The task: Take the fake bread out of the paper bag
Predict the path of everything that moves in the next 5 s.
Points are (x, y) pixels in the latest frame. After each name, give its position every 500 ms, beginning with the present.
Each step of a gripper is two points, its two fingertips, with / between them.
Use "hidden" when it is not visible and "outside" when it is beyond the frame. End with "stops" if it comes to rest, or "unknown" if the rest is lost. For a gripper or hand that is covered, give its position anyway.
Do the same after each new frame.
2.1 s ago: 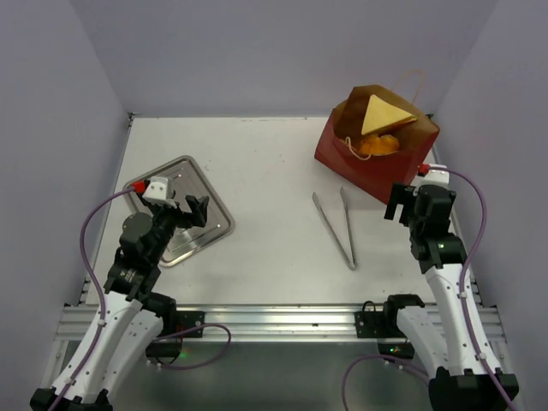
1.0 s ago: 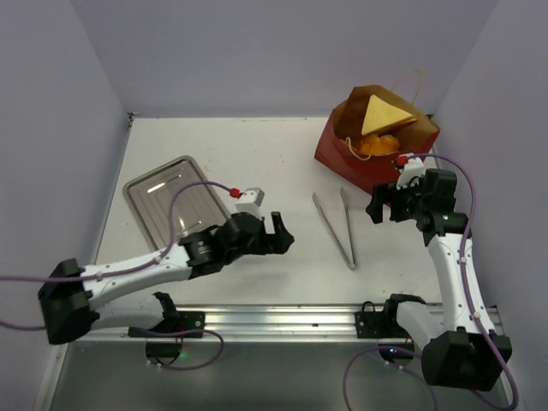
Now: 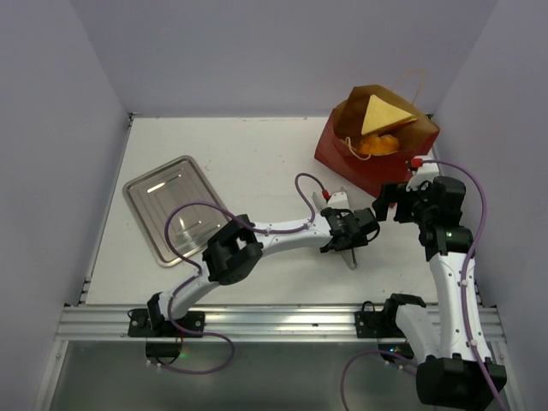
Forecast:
red paper bag: (377, 144) (377, 144) (377, 144) (377, 144) (377, 144) (377, 144) (377, 144) (377, 144) (377, 144) (374, 145) (366, 151)
metal tongs: (340, 227) (324, 229) (306, 229) (302, 229) (295, 230) (284, 231) (281, 226) (279, 240) (277, 244) stops
robot's left gripper: (330, 245)/(356, 240) (321, 243)/(342, 242) (285, 238)/(306, 242) (289, 230)/(304, 238) (293, 236)/(294, 237) (282, 237)/(285, 239) (274, 234)/(282, 240) (270, 244)/(277, 249) (267, 249)/(274, 254) stops
robot's right gripper: (374, 203)/(405, 200) (376, 202)/(408, 199) (376, 202)/(407, 199) (374, 203)/(405, 199) (370, 208)/(400, 200) (375, 193)/(405, 178) (394, 134)/(430, 127) (404, 128)/(431, 128) (423, 138)/(442, 145) (414, 147)/(417, 149) (404, 159)/(404, 159)

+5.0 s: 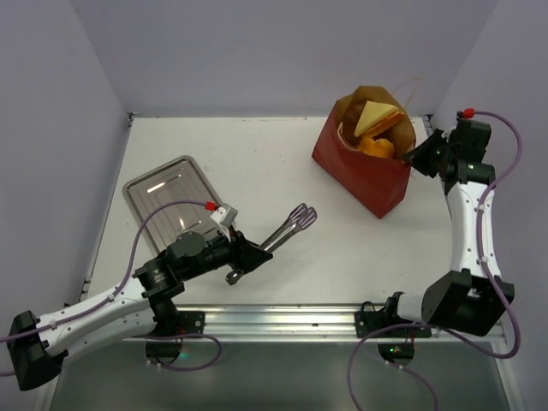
red paper bag: (366, 150) (362, 165) (362, 166) (363, 166) (363, 166) (363, 166) (353, 176) (339, 171) (329, 171) stops
metal tongs: (273, 243) (271, 244) (268, 245) (266, 246) (266, 246) (265, 245) (250, 227) (251, 242) (261, 241) (268, 233) (273, 229)
triangular sandwich: (378, 119) (375, 137) (373, 140) (373, 140) (373, 139) (374, 139) (347, 161) (318, 195) (309, 188) (312, 193) (312, 194)
round orange bun: (376, 150) (369, 167) (368, 170) (368, 170) (368, 169) (368, 169) (361, 176) (349, 170) (342, 170) stops
yellow bread slice: hidden (337, 166) (334, 167) (334, 167) (334, 167) (334, 166) (330, 179) (314, 169) (308, 164) stops
long orange bread: hidden hidden hidden hidden hidden hidden (349, 193) (337, 182) (330, 180) stops
robot's left gripper: (265, 248)/(272, 253) (262, 249)/(269, 254) (260, 250)/(267, 255) (258, 251)/(265, 256) (258, 251)/(265, 256) (257, 250)/(264, 255) (244, 235)/(251, 240) (246, 247)/(252, 250) (253, 251)/(260, 254) (253, 236)/(264, 245) (257, 225)/(267, 235)
robot's right gripper: (405, 156)/(405, 157) (391, 173)/(405, 181) (398, 160)/(427, 158) (408, 150)/(429, 151) (411, 150)/(427, 150) (409, 153)/(410, 153) (385, 151)/(386, 151) (366, 161)/(366, 160) (359, 166)/(359, 166) stops

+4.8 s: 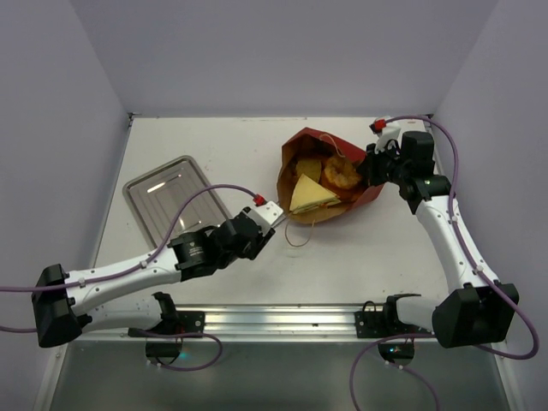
metal tongs: (270, 230) (279, 228) (286, 222) (284, 206) (248, 214) (221, 210) (200, 199) (190, 197) (191, 201) stops
triangular sandwich: (312, 194) (312, 194) (312, 189) (312, 176) (286, 174) (244, 171) (200, 165) (179, 167) (180, 173) (181, 175) (185, 176)
robot's left gripper: (253, 228)/(263, 238) (261, 225)/(271, 236) (272, 223)/(276, 228) (269, 216)/(270, 216) (246, 226)/(247, 227) (211, 216)/(212, 216) (175, 197)/(176, 197) (182, 203)/(183, 203) (181, 204)/(184, 205) (180, 203)/(190, 205) (183, 202)/(194, 204)

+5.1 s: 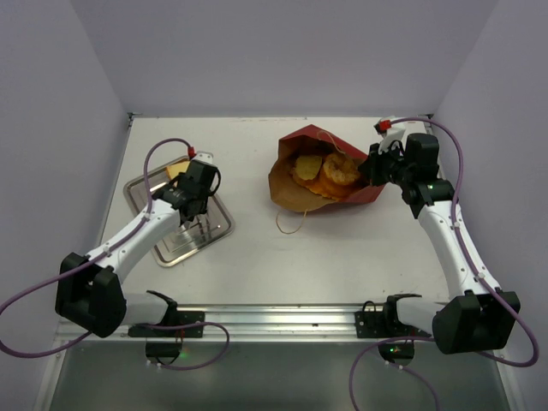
metal tongs: (194, 202) (199, 199) (230, 210) (267, 232) (282, 208) (293, 195) (299, 191) (303, 190) (301, 194) (296, 196) (280, 206)
round orange bun: (341, 171) (341, 171) (342, 174) (342, 180) (342, 181) (343, 181) (343, 182) (343, 184) (341, 185) (338, 184) (324, 192)
long orange bread: (326, 182) (326, 182) (328, 185) (331, 187) (331, 187) (333, 187) (335, 187) (336, 187) stops
robot's left gripper: (183, 202)/(194, 204) (186, 200)/(196, 201) (224, 211)/(230, 212) (261, 236)/(266, 239) (277, 213)/(284, 214) (284, 199)/(294, 199) (291, 196)/(301, 197) (296, 195)/(306, 195) (300, 198)/(304, 198) (296, 190)/(299, 191) (286, 206)/(289, 206)
robot's right gripper: (360, 167)/(360, 167) (360, 167)/(360, 167) (361, 170)/(361, 170) (359, 178)/(360, 178) (359, 178)/(360, 178) (359, 179)/(359, 179) (359, 178)/(359, 178) (359, 180)/(359, 179) (358, 180)/(359, 180) (361, 177)/(361, 177) (363, 176)/(364, 176)

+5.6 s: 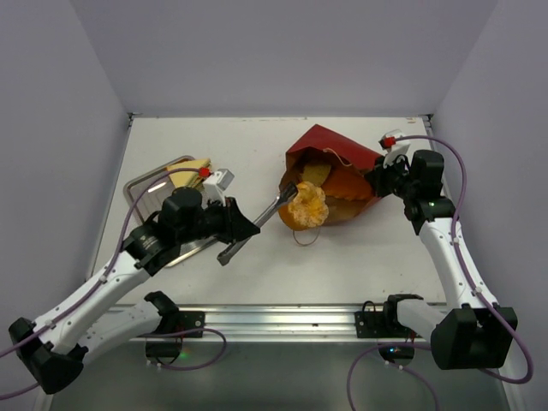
metal tongs: (259, 223) (232, 221) (215, 219) (198, 217) (194, 222) (191, 226) (187, 227) (184, 225) (178, 221) (193, 207) (250, 222)
round orange bun: (305, 205) (273, 196) (245, 193) (217, 191) (212, 195) (210, 198) (207, 201) stops
robot's left gripper: (256, 227)/(259, 228) (221, 230)/(225, 231) (203, 216)/(207, 215) (191, 218)/(194, 216) (194, 224)/(197, 222) (191, 230)/(194, 228) (187, 235)/(193, 231) (183, 234)/(191, 229) (176, 229)/(184, 224) (190, 211)/(194, 209) (255, 227)/(258, 227)

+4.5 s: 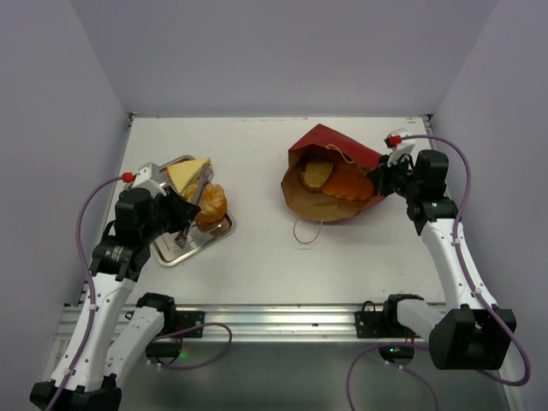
metal tongs: (194, 205) (255, 223) (279, 222) (287, 218) (292, 213) (292, 211) (290, 209) (288, 207) (286, 213) (285, 215) (285, 217)
robot's left gripper: (194, 210)/(198, 208) (259, 229)/(262, 229) (278, 226)/(282, 224) (285, 224)/(290, 219) (289, 220)/(294, 214) (289, 218)/(295, 211) (289, 213)/(290, 211) (287, 211)/(290, 208) (283, 219)/(288, 213) (280, 223)/(287, 217) (281, 224)/(288, 218)

